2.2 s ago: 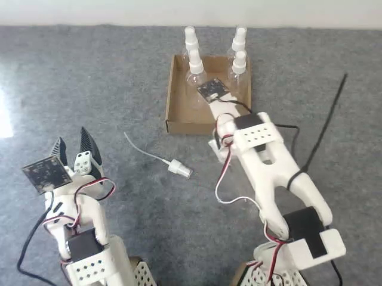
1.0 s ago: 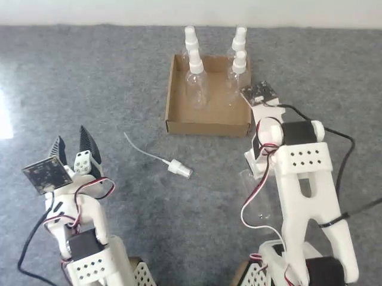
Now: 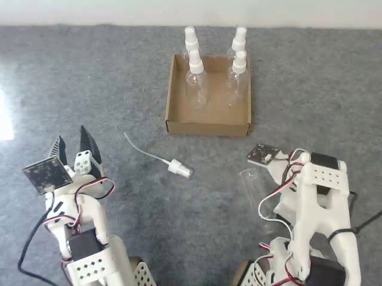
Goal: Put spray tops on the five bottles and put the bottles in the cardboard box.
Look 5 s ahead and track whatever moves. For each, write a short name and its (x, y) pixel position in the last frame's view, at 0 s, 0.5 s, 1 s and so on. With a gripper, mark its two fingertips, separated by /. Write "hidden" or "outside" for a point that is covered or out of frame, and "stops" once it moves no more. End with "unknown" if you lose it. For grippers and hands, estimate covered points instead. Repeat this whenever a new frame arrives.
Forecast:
right gripper: (267, 204)/(284, 185) (257, 209)/(270, 188) (245, 209)/(257, 188) (231, 206)/(244, 185) (217, 202)/(231, 182) (210, 198)/(223, 178) (208, 197)/(215, 175) (204, 194)/(208, 171) (206, 194)/(208, 172) (208, 192)/(207, 170) (209, 189)/(207, 167)

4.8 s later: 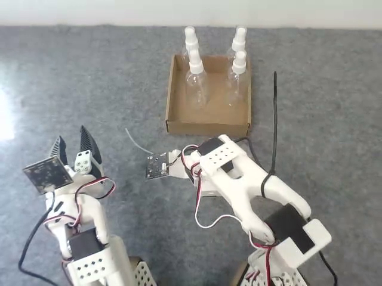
right gripper: (209, 191)/(207, 169) (207, 187)/(210, 165) (206, 186)/(219, 165) (211, 192)/(226, 172) (217, 200)/(231, 179) (222, 209)/(237, 187) (223, 209)/(237, 187) (223, 209)/(237, 188) (225, 209)/(238, 188) (225, 206)/(240, 184) (223, 199)/(242, 176)

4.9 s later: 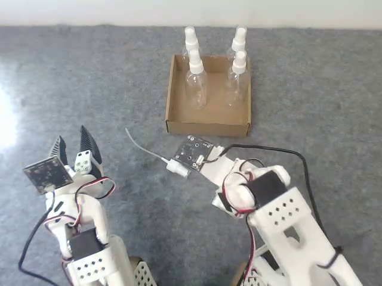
clear plastic bottle: hidden hidden hidden hidden (241, 167) (258, 158) (264, 155) (266, 155) (271, 154) (277, 153) (278, 153)
left gripper: (60, 135)/(82, 125) (60, 135)/(82, 125) (60, 135)/(82, 125) (62, 135)/(85, 125) (72, 133)/(96, 126) (88, 138)/(112, 136) (101, 151)/(123, 156) (115, 155)/(133, 167) (135, 157)/(143, 174) (156, 159)/(152, 180) (171, 158)/(163, 180)
right gripper: (225, 200)/(243, 178) (215, 196)/(236, 171) (205, 192)/(229, 164) (207, 181)/(231, 155) (223, 167)/(249, 148) (241, 154)/(270, 141) (247, 150)/(278, 139) (249, 150)/(279, 138) (254, 148)/(285, 138) (260, 146)/(291, 137) (261, 145)/(292, 137)

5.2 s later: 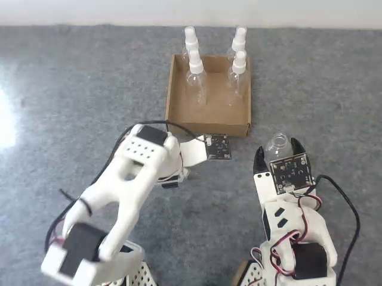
clear plastic bottle: (278, 153) (278, 153) (278, 153) (278, 153) (278, 153) (278, 153) (277, 153) (258, 155) (241, 158) (231, 161) (225, 163)
white spray top with tube: (169, 161) (169, 161) (169, 161) (169, 161) (169, 157) (167, 151) hidden hidden (159, 113) (163, 94) (166, 90)
left gripper: (177, 157)/(168, 179) (178, 159)/(170, 176) (179, 162)/(173, 173) (178, 163)/(173, 171) (176, 156)/(173, 164) (173, 149)/(172, 157) (167, 136)/(171, 142) (163, 115)/(174, 122) (159, 95)/(177, 102) (157, 77)/(177, 82) (157, 75)/(176, 76)
right gripper: (261, 145)/(292, 137) (261, 145)/(292, 137) (261, 145)/(292, 137) (261, 145)/(292, 137) (261, 145)/(292, 137) (261, 145)/(292, 137) (260, 146)/(291, 137) (241, 150)/(270, 137) (224, 154)/(251, 138) (214, 159)/(238, 141) (208, 160)/(232, 142)

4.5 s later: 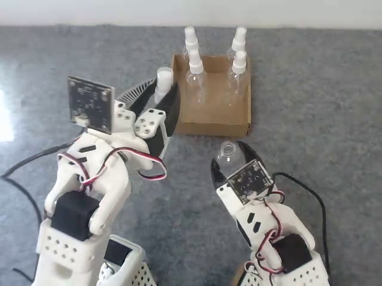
clear plastic bottle: (231, 161) (225, 163) (219, 164) (213, 167) (211, 169) (211, 169) (213, 168) (217, 167) (221, 166) (224, 164) (229, 161)
white spray top with tube: (163, 94) (166, 90) (169, 85) (184, 91) (192, 97) (197, 106) (202, 114) (206, 121) (210, 127) (215, 130) (220, 133)
left gripper: (157, 77)/(177, 82) (157, 75)/(176, 76) (156, 73)/(176, 70) (173, 77)/(194, 75) (183, 81)/(203, 80) (188, 90)/(208, 90) (194, 99)/(212, 99) (199, 106)/(216, 107) (203, 113)/(221, 114) (209, 117)/(226, 120) (215, 122)/(231, 128)
right gripper: (214, 159)/(238, 141) (208, 160)/(232, 142) (202, 161)/(225, 143) (195, 166)/(218, 145) (193, 167)/(215, 146) (193, 167)/(214, 146) (195, 167)/(217, 146) (199, 165)/(221, 145) (202, 164)/(225, 145) (205, 163)/(228, 143) (210, 159)/(235, 140)

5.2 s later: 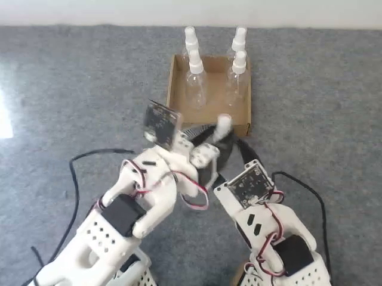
clear plastic bottle: (232, 160) (240, 155) (243, 154) (255, 150) (256, 149) (258, 149) (258, 149) (258, 149) (260, 144) (255, 135) (248, 125)
white spray top with tube: (221, 135) (240, 139) (245, 138) (260, 133) (262, 133) (263, 133) (263, 133) (263, 133) (267, 130) (263, 122) (257, 113)
left gripper: (217, 125)/(233, 131) (232, 133)/(251, 145) (231, 134)/(260, 154) (220, 132)/(248, 151) (174, 115)/(200, 126) (138, 116)/(146, 116) (108, 118)/(112, 117) (99, 123)/(103, 122) (101, 125)/(105, 125) stops
right gripper: (213, 157)/(238, 139) (223, 148)/(250, 132) (227, 147)/(254, 131) (238, 140)/(270, 131) (240, 140)/(271, 131) (241, 140)/(273, 131) (241, 139)/(273, 131) (241, 139)/(273, 131) (243, 135)/(277, 128) (236, 125)/(274, 119) (227, 115)/(269, 109)

